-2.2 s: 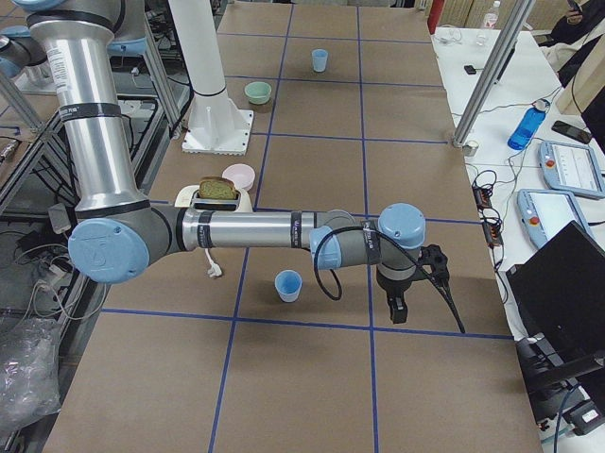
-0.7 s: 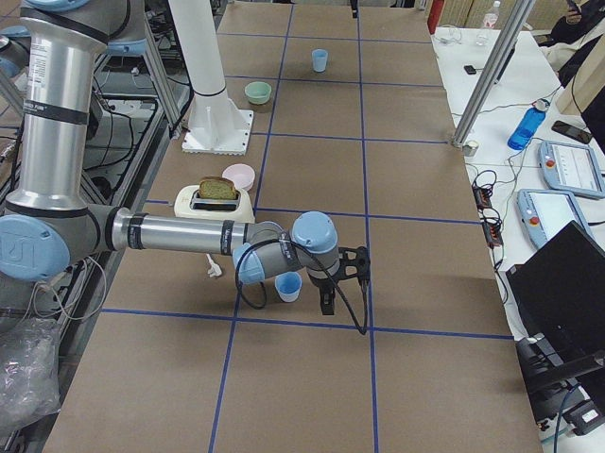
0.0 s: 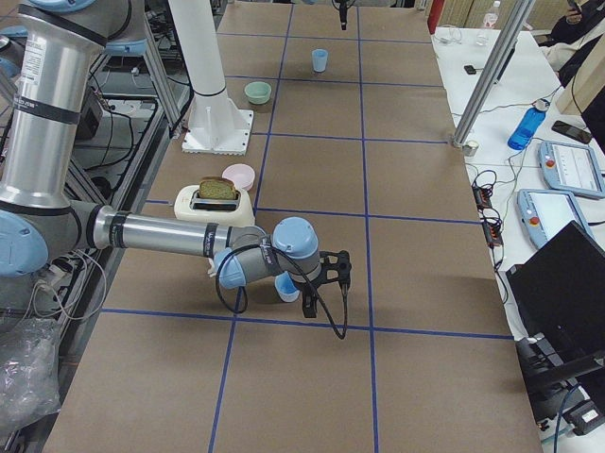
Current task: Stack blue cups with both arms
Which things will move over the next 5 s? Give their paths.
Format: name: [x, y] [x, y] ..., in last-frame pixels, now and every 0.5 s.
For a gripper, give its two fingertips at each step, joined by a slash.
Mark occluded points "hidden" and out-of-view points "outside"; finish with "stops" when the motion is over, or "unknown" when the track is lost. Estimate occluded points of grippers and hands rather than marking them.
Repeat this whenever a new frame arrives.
light blue cup: [320, 60] [320, 60] [320, 60] [320, 60] [323, 62] [327, 64] [330, 67] [329, 73] [328, 79] [327, 88] [325, 97]
robot's left gripper: [339, 29]/[338, 35] [332, 41]/[330, 47] [328, 45]/[326, 51] [328, 47]/[326, 53] [327, 53]/[327, 53] [330, 57]/[330, 57] [337, 58]/[337, 58] [335, 65]/[335, 65] [332, 71]/[332, 71] [329, 79]/[329, 79] [328, 89]/[329, 89]
robot's right gripper: [308, 280]/[308, 311] [305, 277]/[305, 308] [304, 276]/[304, 307] [304, 275]/[304, 306] [302, 273]/[303, 304] [297, 280]/[298, 310] [293, 281]/[293, 311] [289, 286]/[290, 316] [288, 287]/[290, 316] [290, 295]/[290, 308] [293, 298]/[293, 300]

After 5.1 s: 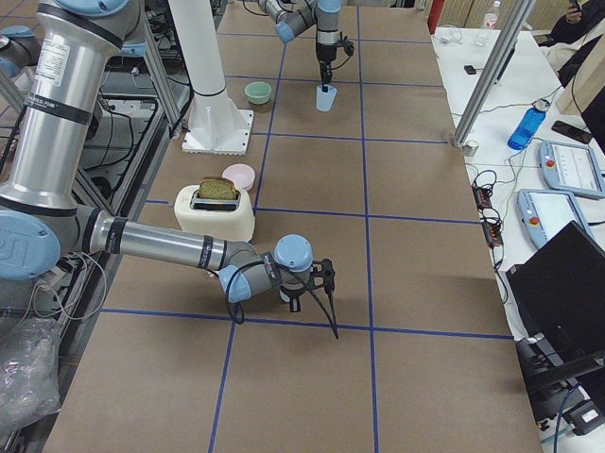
light blue cup: [289, 287] [308, 273] [326, 258] [351, 224] [356, 211] [362, 199] [365, 181] [361, 148] [352, 123] [346, 113] [340, 104]
light blue cup: [325, 98] [323, 107] [320, 116] [318, 121] [317, 123] stops
robot's left gripper: [328, 90]/[329, 90] [327, 98]/[327, 99] [323, 107]/[323, 107] [321, 112]/[321, 112] [321, 116]/[321, 116] [321, 116]/[321, 118] [321, 105]/[323, 114] [337, 77]/[339, 84] [358, 47]/[359, 53] [377, 19]/[377, 24] [388, 2]/[387, 7]
robot's right gripper: [294, 297]/[294, 299] [308, 287]/[308, 288] [331, 266]/[331, 267] [355, 230]/[355, 231] [367, 212]/[367, 213] [369, 204]/[369, 205] [371, 184]/[371, 185] [361, 150]/[361, 151] [350, 127]/[350, 127] [342, 113]/[342, 114] [337, 107]/[337, 108]

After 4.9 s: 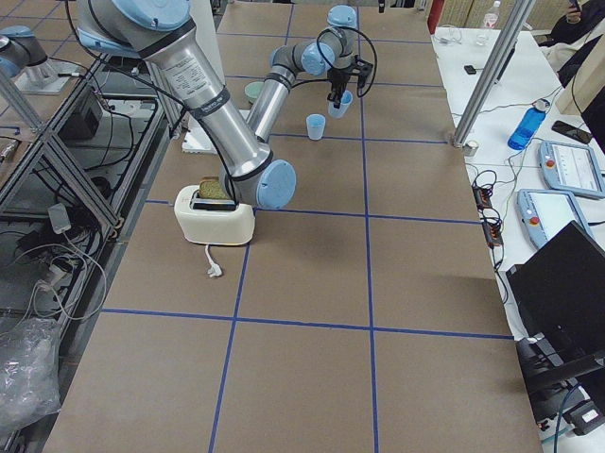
light blue cup: [340, 104] [336, 105] [332, 106] [328, 107] [324, 109] [320, 110] [320, 111] [320, 112] [319, 117] [316, 121] [316, 123]
robot's left gripper: [387, 5]/[386, 9] outside stops
robot's right gripper: [338, 108]/[337, 108] [333, 109]/[333, 109] [328, 109]/[328, 110] [323, 110]/[323, 111] [319, 111]/[319, 111] [317, 113]/[317, 113] [317, 113]/[317, 114] [319, 113]/[319, 114] [321, 109]/[318, 116] [338, 102]/[331, 119] [369, 123]/[364, 143]

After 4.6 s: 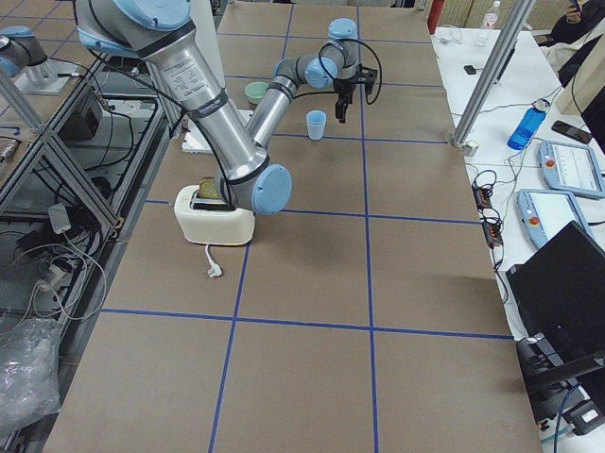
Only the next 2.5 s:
robot's right gripper: [349, 105]/[342, 123] [372, 135]/[369, 156] [374, 194]/[377, 220] [368, 250]/[374, 280] [371, 282]/[377, 314] [384, 285]/[390, 318]

